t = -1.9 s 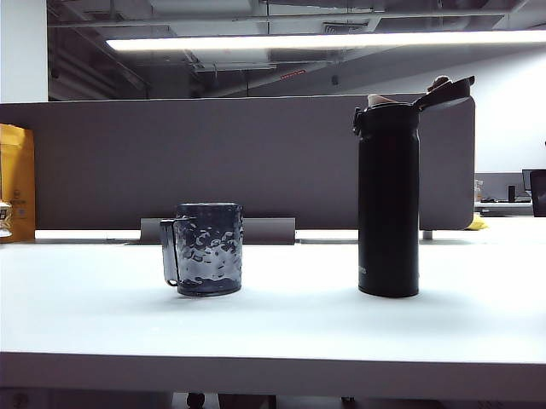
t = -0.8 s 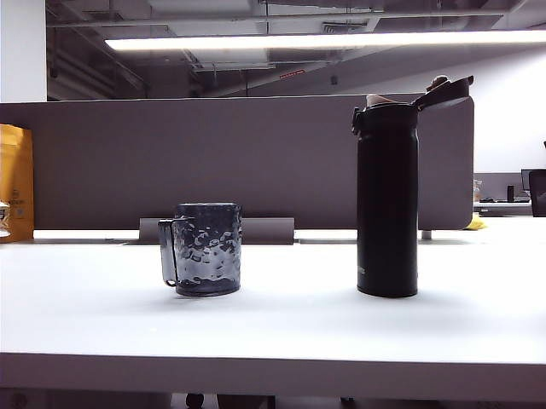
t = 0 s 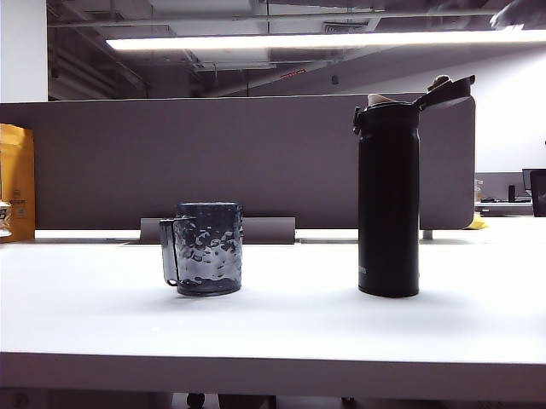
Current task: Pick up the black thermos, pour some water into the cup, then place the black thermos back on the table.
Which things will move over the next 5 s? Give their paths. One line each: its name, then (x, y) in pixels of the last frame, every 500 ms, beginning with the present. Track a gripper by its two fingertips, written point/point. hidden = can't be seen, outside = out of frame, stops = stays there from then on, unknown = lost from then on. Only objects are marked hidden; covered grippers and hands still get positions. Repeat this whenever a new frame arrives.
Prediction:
black thermos: (391, 194) (391, 194) (391, 194) (391, 194) (391, 194) (390, 194) (338, 137) (296, 143) (281, 148) (276, 144) (275, 139)
robot's left gripper: outside (136, 56)/(187, 29) (144, 71)/(196, 48) (143, 81)/(194, 59) (142, 89)/(193, 67) (141, 99)/(192, 78) (138, 85)/(187, 80) (160, 173)/(208, 185) (152, 176)/(201, 189) (147, 177)/(194, 195) (147, 178)/(194, 196)
robot's right gripper: (420, 7)/(491, 25) (388, 119)/(461, 131) (358, 180)/(426, 189) (350, 205)/(417, 213) (343, 192)/(408, 198) (356, 198)/(403, 200) (301, 143)/(336, 127) (282, 182)/(290, 145) (284, 181)/(282, 141) (272, 172)/(265, 131) (271, 163)/(262, 122)

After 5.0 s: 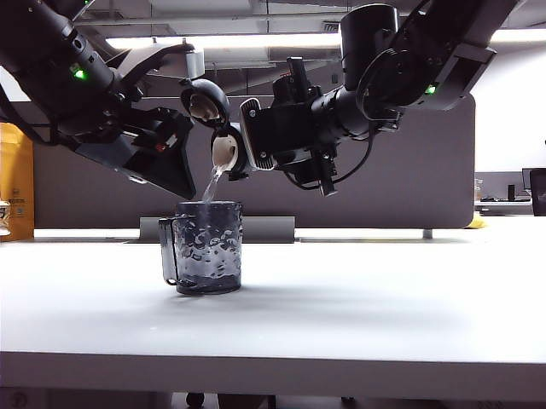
black thermos: (275, 139) (275, 138) (275, 138) (275, 139) (274, 139) (274, 139) (294, 138) (329, 135) (396, 174) (399, 192) (399, 194)
robot's left gripper: (147, 178)/(194, 196) (147, 177)/(194, 195) (148, 177)/(194, 195) (148, 177)/(194, 195) (148, 177)/(194, 195) (147, 178)/(194, 196) (147, 177)/(194, 195) (105, 23)/(160, 28) outside (111, 24)/outside outside
robot's right gripper: (271, 163)/(262, 123) (272, 162)/(262, 121) (272, 162)/(261, 122) (273, 162)/(260, 122) (273, 162)/(260, 122) (272, 161)/(258, 121) (265, 162)/(264, 121) (286, 140)/(318, 125) (365, 175)/(411, 174) (366, 193)/(411, 196) (421, 166)/(440, 169)

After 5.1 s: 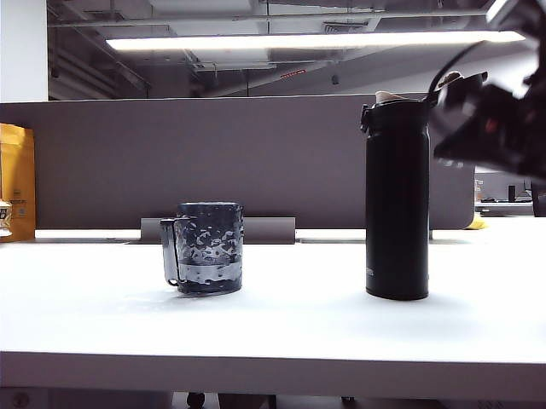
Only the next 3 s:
robot's left gripper: outside outside (3, 96)/(4, 95) (13, 176)/(14, 175) (14, 176)/(15, 175) outside outside
robot's right gripper: (433, 152)/(434, 153) (491, 116)/(493, 117) (540, 152)/(541, 153) outside outside outside outside

